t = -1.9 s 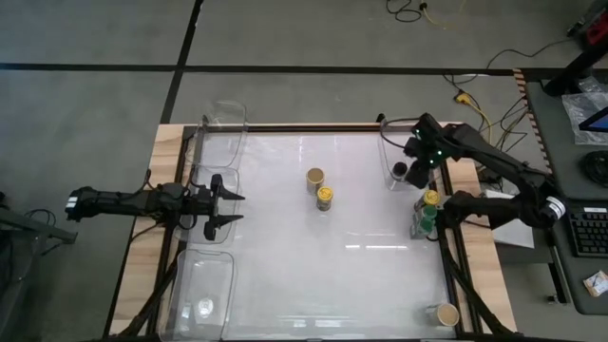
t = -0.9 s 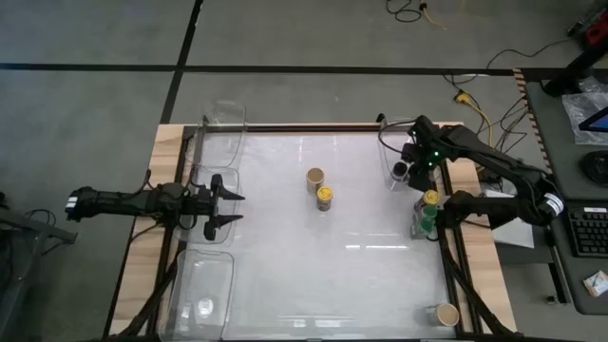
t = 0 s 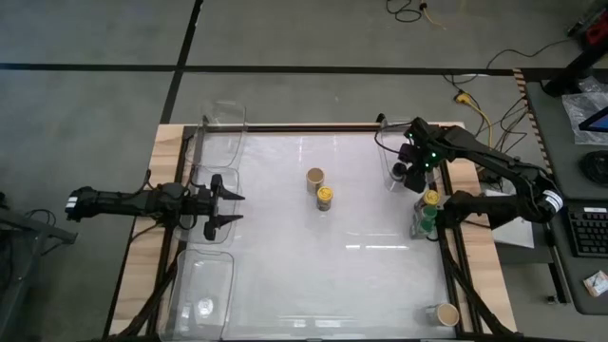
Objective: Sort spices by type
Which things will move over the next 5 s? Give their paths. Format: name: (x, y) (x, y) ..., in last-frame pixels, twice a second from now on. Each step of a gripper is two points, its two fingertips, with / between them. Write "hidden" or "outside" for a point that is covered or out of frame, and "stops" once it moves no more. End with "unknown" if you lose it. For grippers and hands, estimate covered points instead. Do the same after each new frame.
robot's right gripper: (408, 179)/(412, 167) (408, 180)/(414, 164) (405, 171)/(412, 154) (390, 171)/(394, 156) (380, 204)/(380, 191) (382, 230)/(387, 220) (400, 236)/(410, 230) (432, 245)/(444, 238) (421, 238)/(439, 228) (425, 232)/(445, 224) (421, 230)/(439, 223)

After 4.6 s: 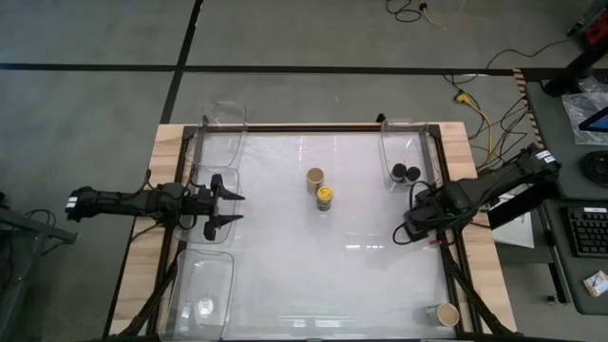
green-lidded spice jar: hidden hidden (420, 228) (416, 230) (397, 234) hidden hidden hidden hidden hidden (328, 226)
robot's right gripper: (422, 233)/(442, 225) (420, 230)/(438, 223) (413, 228)/(432, 222) (415, 229)/(428, 226) (382, 240)/(393, 236) (343, 235)/(352, 227) (331, 225)/(340, 215) (328, 225)/(336, 215) (323, 227)/(329, 216) (323, 230)/(330, 216) (330, 218)/(337, 201)

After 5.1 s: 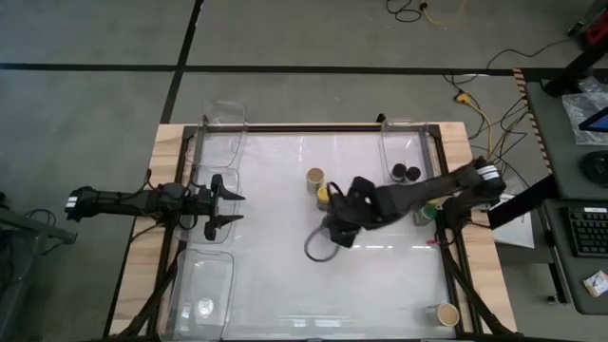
green-lidded spice jar: (328, 226) (328, 226) (328, 226) (326, 227) (323, 227) (321, 228) (318, 228) (310, 226) (302, 224) (296, 222) (296, 222)
robot's left gripper: (245, 200)/(244, 216) (245, 200)/(244, 216) (245, 200)/(244, 216) (245, 199)/(243, 214) (241, 184)/(240, 197) (245, 184)/(243, 197) (260, 197)/(259, 213) (281, 203)/(284, 219) (284, 205)/(289, 219) (285, 210)/(292, 224) (293, 209)/(304, 227)
robot's right gripper: (338, 218)/(345, 201) (345, 229)/(351, 215) (338, 228)/(345, 215) (336, 225)/(344, 213) (333, 228)/(341, 216) (329, 233)/(335, 221) (322, 246)/(326, 233) (314, 249)/(317, 235) (299, 245)/(302, 231) (307, 240)/(310, 227) (311, 240)/(314, 227)

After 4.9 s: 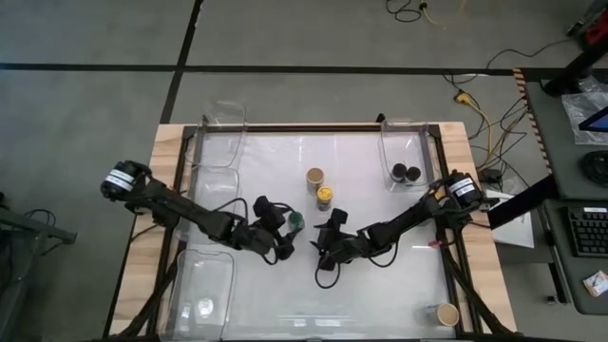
robot's left gripper: (292, 210)/(303, 228) (293, 207)/(305, 224) (293, 208)/(304, 222) (296, 211)/(305, 224) (292, 211)/(301, 224) (293, 209)/(300, 221) (293, 208)/(299, 218) (278, 184)/(282, 195) (232, 138)/(240, 146) (219, 133)/(228, 140) (219, 135)/(228, 141)
robot's right gripper: (310, 240)/(314, 226) (312, 240)/(316, 227) (313, 240)/(317, 227) (313, 240)/(317, 227) (313, 240)/(317, 227) (313, 240)/(317, 227) (314, 240)/(318, 227) (316, 241)/(320, 229) (314, 238)/(318, 225) (308, 221)/(312, 208) (310, 227)/(314, 215)

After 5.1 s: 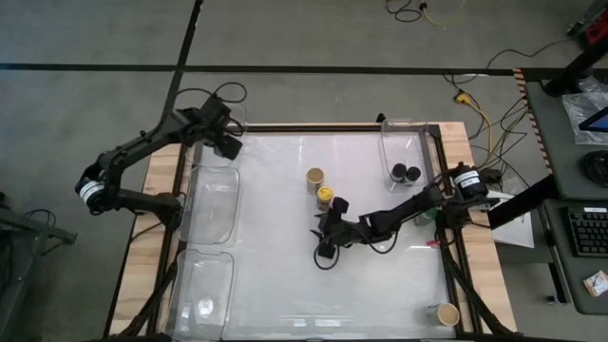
robot's left gripper: (219, 137)/(228, 143) (221, 143)/(227, 152) (223, 146)/(226, 156) (227, 151)/(227, 161) (228, 150)/(228, 160) (227, 148)/(228, 158) (225, 145)/(227, 157) (226, 148)/(228, 157) (224, 144)/(227, 157) (218, 129)/(224, 140) (216, 132)/(217, 132)

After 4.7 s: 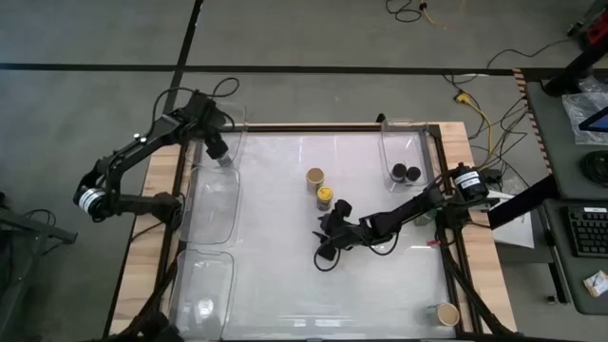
robot's left gripper: (212, 127)/(217, 134) (219, 137)/(219, 137) (222, 140)/(222, 140) (221, 144)/(221, 144) (224, 148)/(224, 148) (229, 152)/(229, 152) (232, 147)/(232, 147) (246, 127)/(246, 127) (288, 180)/(288, 180) (325, 234)/(325, 234) (343, 255)/(343, 255)
robot's right gripper: (313, 231)/(318, 218) (313, 231)/(318, 218) (313, 231)/(318, 218) (313, 231)/(318, 218) (313, 231)/(318, 218) (313, 231)/(318, 218) (313, 231)/(318, 218) (329, 214)/(334, 201) (386, 213)/(393, 201) (414, 220)/(426, 208) (415, 224)/(429, 207)

